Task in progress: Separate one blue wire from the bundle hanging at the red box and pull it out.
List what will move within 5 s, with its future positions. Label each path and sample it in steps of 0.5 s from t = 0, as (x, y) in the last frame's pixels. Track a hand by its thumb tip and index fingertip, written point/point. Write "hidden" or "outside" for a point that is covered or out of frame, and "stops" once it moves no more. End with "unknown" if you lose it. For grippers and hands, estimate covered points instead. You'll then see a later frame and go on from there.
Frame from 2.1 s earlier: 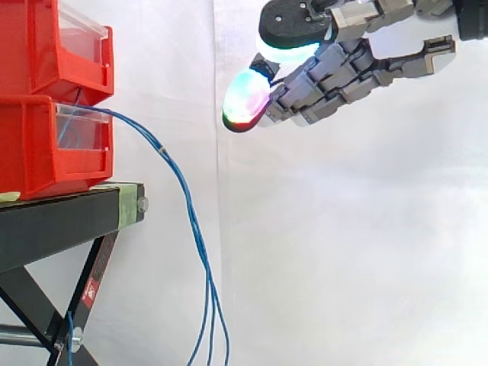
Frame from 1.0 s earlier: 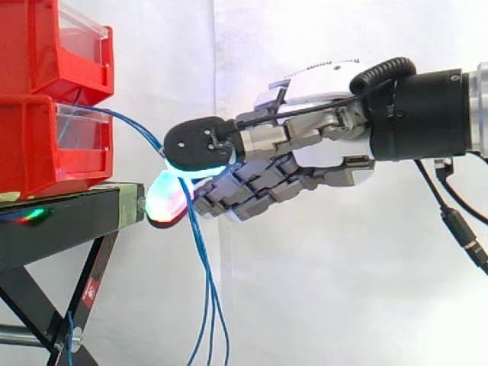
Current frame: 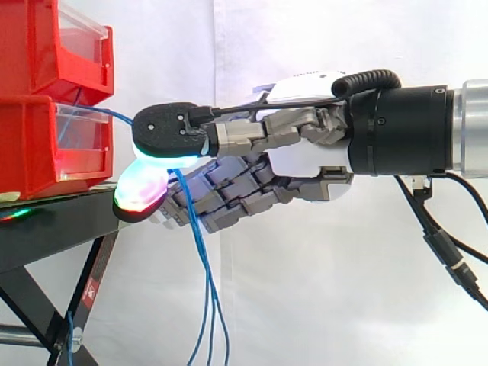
bundle of blue wires: (195, 227) (195, 227) (199, 226) (208, 224) (209, 225) (199, 227) stops
five-fingered robot hand: (149, 157)/(133, 197) (157, 163)/(145, 204) (156, 153)/(146, 191) (158, 139)/(146, 177) (166, 142)/(155, 176) (172, 143)/(162, 175) (173, 145)/(165, 173) (168, 143)/(161, 170) (164, 142)/(158, 166) (161, 141)/(156, 164) (163, 146)/(157, 166)

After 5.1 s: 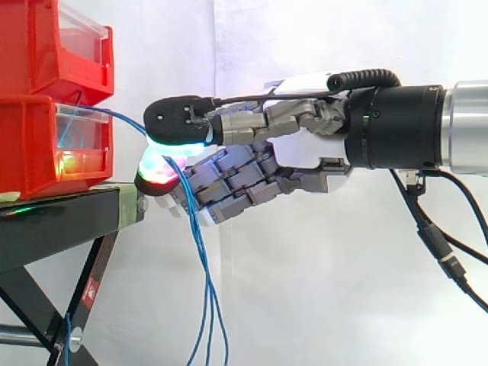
bundle of blue wires: (196, 227) (197, 227) (196, 227) (196, 227) (195, 227) (198, 227) (206, 225) (207, 225) (198, 227) stops
five-fingered robot hand: (163, 147)/(158, 167) (163, 149)/(159, 167) (160, 160)/(154, 181) (160, 165)/(152, 187) (161, 167)/(153, 189) (162, 163)/(153, 187) (162, 153)/(153, 179) (166, 150)/(158, 174) (172, 150)/(164, 172) (172, 151)/(164, 172) (170, 156)/(156, 177)

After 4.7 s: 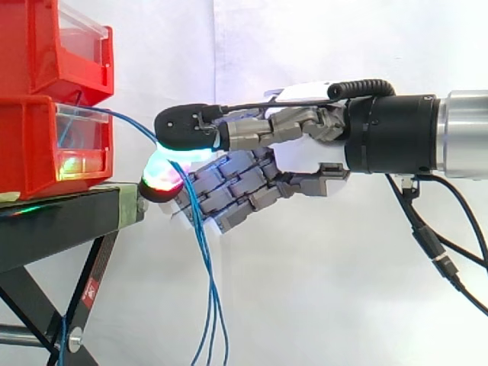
bundle of blue wires: (199, 227) (197, 227) (200, 226) (218, 217) (231, 215) (232, 216) (231, 216) (228, 217) (230, 217) (271, 197) (280, 192)
five-fingered robot hand: (172, 153)/(161, 175) (168, 159)/(153, 179) (168, 155)/(151, 175) (176, 142)/(158, 163) (183, 141)/(167, 165) (186, 143)/(171, 168) (187, 145)/(173, 171) (188, 145)/(171, 170) (188, 145)/(172, 170) (190, 143)/(177, 172) (191, 142)/(179, 174)

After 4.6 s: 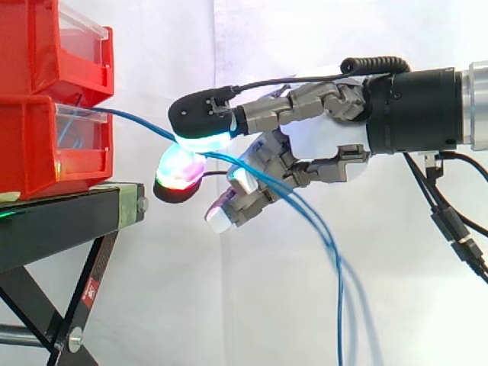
bundle of blue wires: (281, 192) (280, 192) (279, 191) (264, 199) (244, 209) (250, 206) (272, 193) (298, 171) (326, 136) (334, 114) (337, 115)
five-fingered robot hand: (191, 143)/(178, 173) (191, 142)/(179, 174) (191, 142)/(181, 175) (191, 144)/(180, 176) (192, 147)/(177, 178) (199, 139)/(183, 169) (210, 123)/(193, 153) (222, 101)/(204, 132) (235, 72)/(215, 104) (244, 54)/(224, 85) (244, 57)/(225, 88)

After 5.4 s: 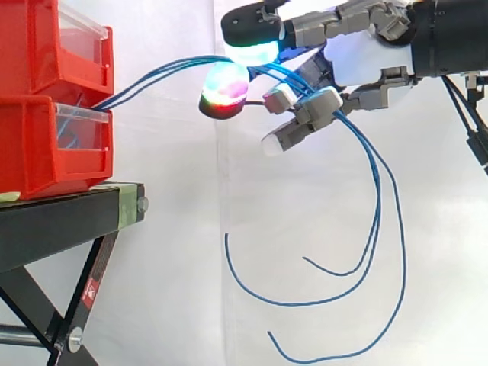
bundle of blue wires: (336, 114) (338, 111) (343, 93) (346, 87) (348, 90) (350, 92) (353, 97) stops
five-fingered robot hand: (243, 56)/(224, 88) (244, 53)/(226, 85) (249, 34)/(231, 66) (253, 26)/(234, 61) (254, 26)/(236, 64) (257, 25)/(238, 68) (258, 30)/(244, 70) stops

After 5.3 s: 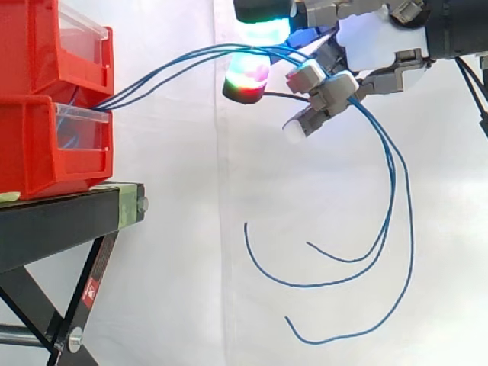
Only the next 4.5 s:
bundle of blue wires: (352, 100) (355, 104) (355, 108) (354, 109) (355, 109) (355, 109) (352, 110) (347, 112) (347, 111) (351, 109)
five-fingered robot hand: (255, 34)/(248, 70) (260, 27)/(250, 75) (265, 35)/(252, 80) (266, 45)/(253, 80) (266, 46)/(253, 79) (267, 48)/(253, 77) (270, 54)/(253, 78) (275, 61)/(254, 80) (273, 47)/(254, 78) (268, 39)/(252, 75)

